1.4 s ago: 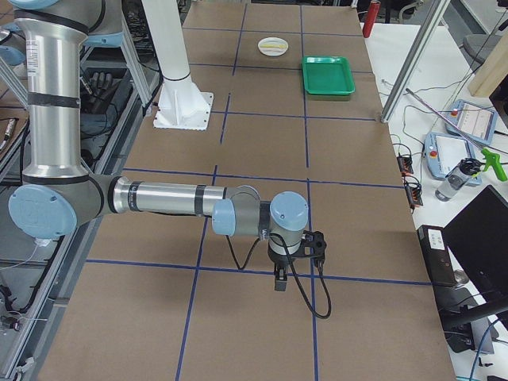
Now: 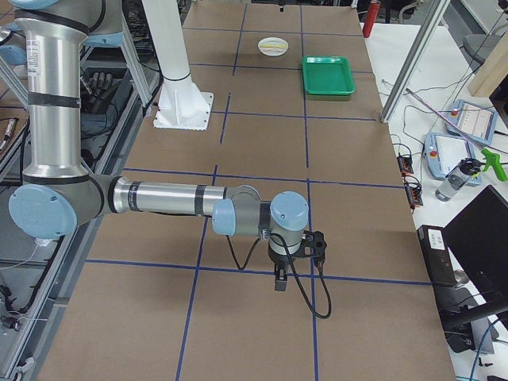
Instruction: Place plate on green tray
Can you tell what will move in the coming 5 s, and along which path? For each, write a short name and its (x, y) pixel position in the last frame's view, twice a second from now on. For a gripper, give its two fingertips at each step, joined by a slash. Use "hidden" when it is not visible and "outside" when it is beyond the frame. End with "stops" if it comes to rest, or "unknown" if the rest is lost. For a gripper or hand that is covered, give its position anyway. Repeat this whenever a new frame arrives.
white plate with utensils: (273, 46) (273, 46) (273, 46) (273, 46) (274, 45) (277, 40) (291, 42) (310, 47) (322, 54) (323, 63) (324, 73)
right gripper: (282, 12)/(282, 10) (279, 30)/(279, 28) (277, 35)/(277, 33) (275, 38)/(275, 37) (275, 38)/(275, 37) (278, 33)/(278, 31) (291, 34)/(291, 32) (309, 39)/(309, 37) (320, 45)/(320, 43) (321, 54)/(321, 52) (322, 63)/(322, 61)

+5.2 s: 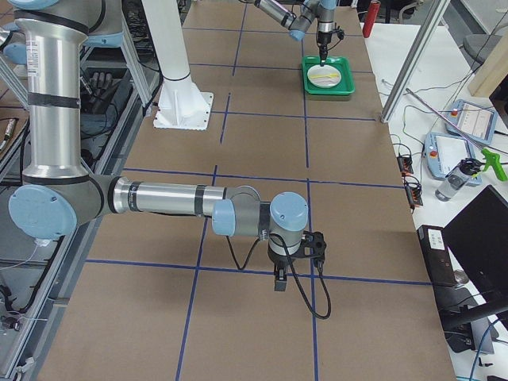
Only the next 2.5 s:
right gripper: (322, 67)/(322, 64) (318, 43)/(317, 40) (314, 20)/(313, 17) outside outside outside

